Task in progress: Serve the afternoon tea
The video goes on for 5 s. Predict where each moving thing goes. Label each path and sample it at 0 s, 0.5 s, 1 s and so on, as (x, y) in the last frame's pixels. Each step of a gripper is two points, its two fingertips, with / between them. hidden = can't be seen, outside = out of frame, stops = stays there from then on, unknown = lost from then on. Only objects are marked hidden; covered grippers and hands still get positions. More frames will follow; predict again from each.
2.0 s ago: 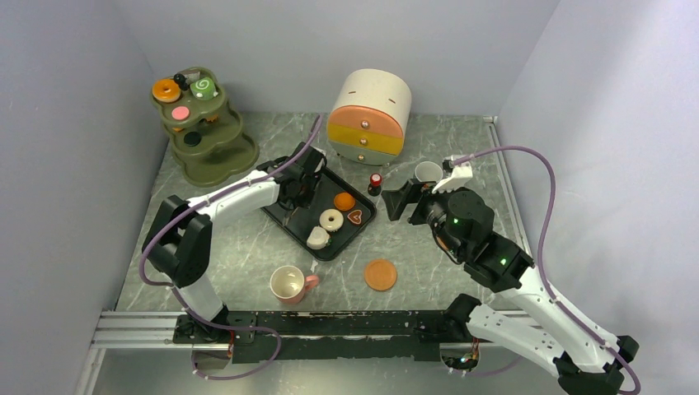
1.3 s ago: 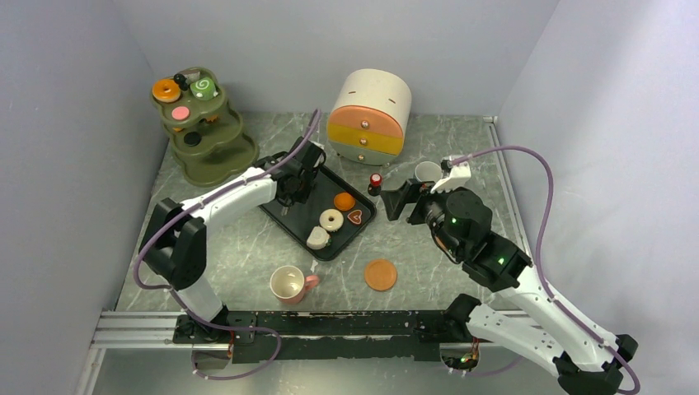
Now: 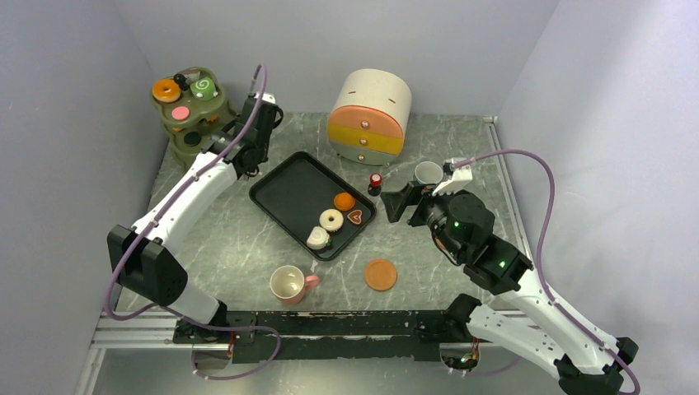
metal tongs: (245, 156) hidden hidden hidden hidden hidden hidden (245, 154) (278, 166) (303, 190) (320, 206)
robot's left gripper: (246, 148)/(257, 150) (231, 143)/(241, 144) (224, 143)/(234, 144) (225, 146)/(238, 148) (222, 146)/(236, 148) (221, 141)/(237, 144) (230, 139)/(243, 142) (251, 147)/(264, 149) (274, 162)/(286, 165) (301, 198)/(313, 203) (314, 206)/(326, 212)
robot's right gripper: (383, 192)/(413, 190) (383, 192)/(413, 190) (383, 192)/(413, 190) (386, 192)/(415, 190) (386, 193)/(415, 191) (383, 193)/(413, 190) (382, 191)/(412, 189) (380, 192)/(410, 189) (383, 190)/(413, 188) (391, 185)/(423, 183) (390, 182)/(423, 180)

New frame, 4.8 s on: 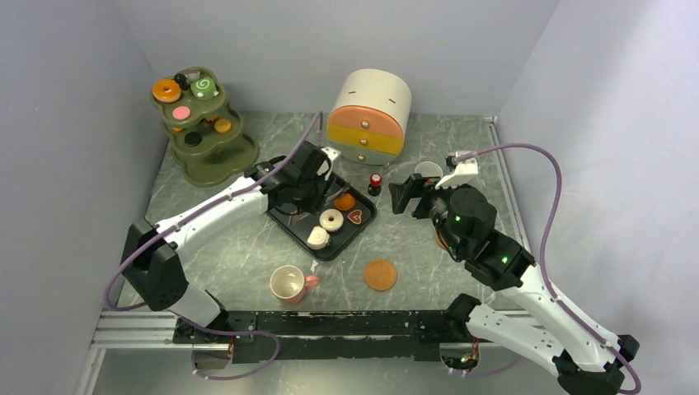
metal tongs: (319, 203) (322, 211) (323, 213) (318, 211) (313, 205) (301, 199) (279, 181) (266, 168) (261, 163) hidden hidden
round orange pastry: (344, 201) (344, 201) (344, 201) (337, 197) (329, 193) hidden hidden hidden (249, 140) (248, 139) hidden
robot's left gripper: (312, 203)/(324, 209) (317, 209)/(330, 216) (318, 210)/(331, 218) (314, 206)/(324, 212) (309, 203)/(318, 208) (300, 195)/(309, 199) (275, 178)/(285, 181) (256, 163)/(266, 166) (252, 164)/(261, 167) (246, 156)/(255, 160) (242, 150)/(250, 153)
robot's right gripper: (391, 183)/(424, 181) (388, 182)/(421, 180) (384, 184)/(417, 180) (383, 183)/(415, 179) (380, 183)/(412, 179) (376, 185)/(407, 181) (377, 188)/(406, 184) (380, 190)/(410, 186) stops

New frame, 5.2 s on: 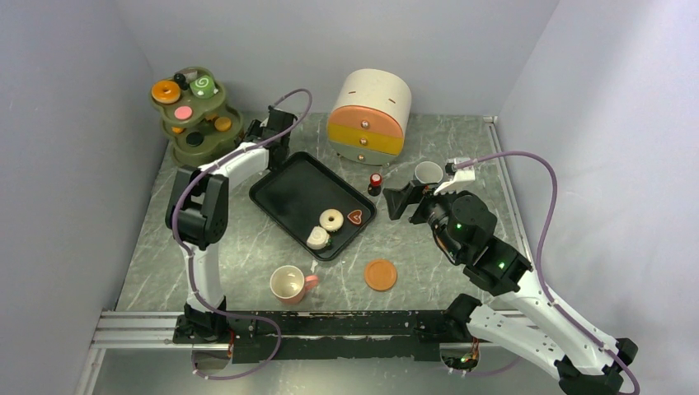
metal tongs: hidden hidden hidden hidden (257, 151) (263, 152) (279, 165) (303, 189) (319, 210) (321, 221) (320, 225)
robot's left gripper: (238, 147)/(246, 151) (236, 149)/(244, 153) (232, 151)/(242, 157) (232, 149)/(243, 155) (240, 149)/(251, 153) (255, 148)/(265, 152) (269, 148)/(280, 150) (299, 189)/(309, 193) (311, 208)/(322, 215) (313, 217)/(325, 226) (309, 220)/(322, 230)
robot's right gripper: (386, 188)/(417, 186) (391, 186)/(423, 184) (393, 185)/(425, 183) (395, 186)/(427, 184) (397, 187)/(428, 185) stops

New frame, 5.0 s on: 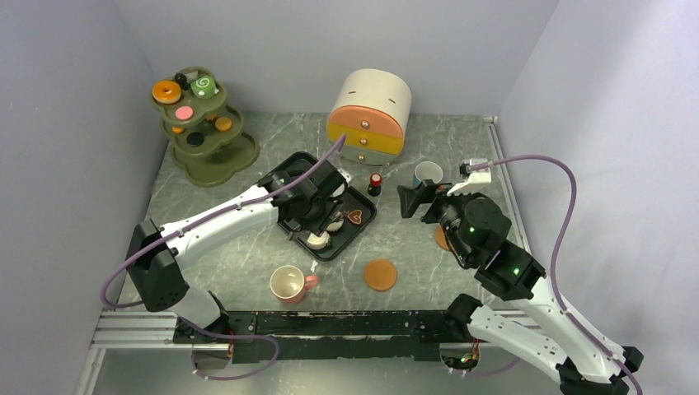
metal tongs: (320, 225) (320, 226) (319, 227) (318, 227) (304, 213) (274, 191) (259, 176) (249, 166) (244, 162) stops
white donut: (331, 219) (331, 219) (331, 219) (330, 218) (317, 202) hidden hidden hidden hidden hidden hidden
robot's left gripper: (309, 220)/(322, 230) (306, 223)/(321, 234) (308, 225)/(322, 236) (306, 223)/(320, 233) (295, 206)/(307, 213) (268, 187)/(281, 190) (254, 174)/(267, 177) (238, 168)/(252, 169) (236, 164)/(248, 166) stops

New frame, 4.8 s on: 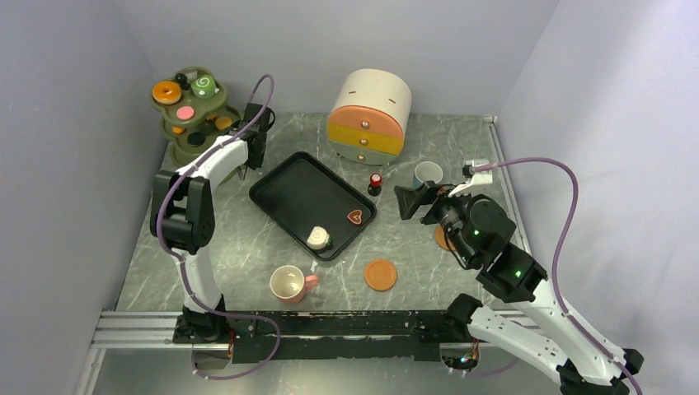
metal tongs: (241, 159) (241, 159) (242, 157) (243, 155) (248, 158) (275, 190) (302, 221) (309, 233) (307, 237) stops
robot's left gripper: (233, 160)/(249, 163) (233, 159)/(250, 163) (233, 160)/(248, 163) (235, 154)/(251, 156) (247, 156)/(261, 158) (274, 179)/(288, 184) (302, 220)/(316, 229) (297, 229)/(312, 239) (295, 232)/(310, 243) (296, 235)/(311, 245) (298, 237)/(311, 246)

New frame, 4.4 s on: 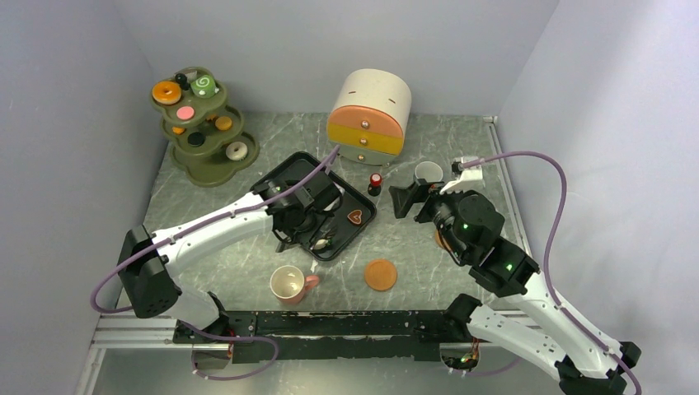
metal tongs: (305, 240) (304, 239) (303, 238) (301, 233) (292, 209) (290, 204) (292, 206) stops
white cream cake: (318, 238) (317, 235) (316, 233) (314, 227) (301, 202) (299, 196) (299, 196) hidden hidden hidden hidden
robot's left gripper: (296, 234)/(311, 245) (298, 237)/(311, 247) (299, 237)/(309, 244) (296, 226)/(306, 232) (278, 197)/(288, 200) (283, 197)/(298, 203) (282, 200)/(299, 207) (284, 202)/(299, 208) (286, 208)/(301, 214) (283, 207)/(298, 214) (283, 207)/(294, 213)

